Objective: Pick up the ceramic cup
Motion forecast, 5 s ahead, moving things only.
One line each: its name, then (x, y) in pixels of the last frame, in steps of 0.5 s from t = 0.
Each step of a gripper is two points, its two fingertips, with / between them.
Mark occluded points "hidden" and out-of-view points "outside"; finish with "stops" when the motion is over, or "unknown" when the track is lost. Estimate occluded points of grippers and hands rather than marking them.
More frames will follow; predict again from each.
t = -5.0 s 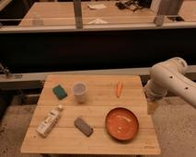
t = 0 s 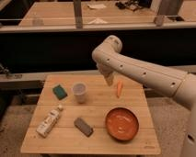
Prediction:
robot's right gripper: (107, 84)/(95, 67) (103, 86)/(90, 70) (96, 90)/(82, 76) (93, 94)/(79, 81) (92, 94)/(81, 84) (90, 95)/(81, 86) (85, 89)/(83, 87) (86, 88)/(83, 86) (85, 87)/(83, 85) (86, 87)/(83, 85) (86, 86)/(83, 84)

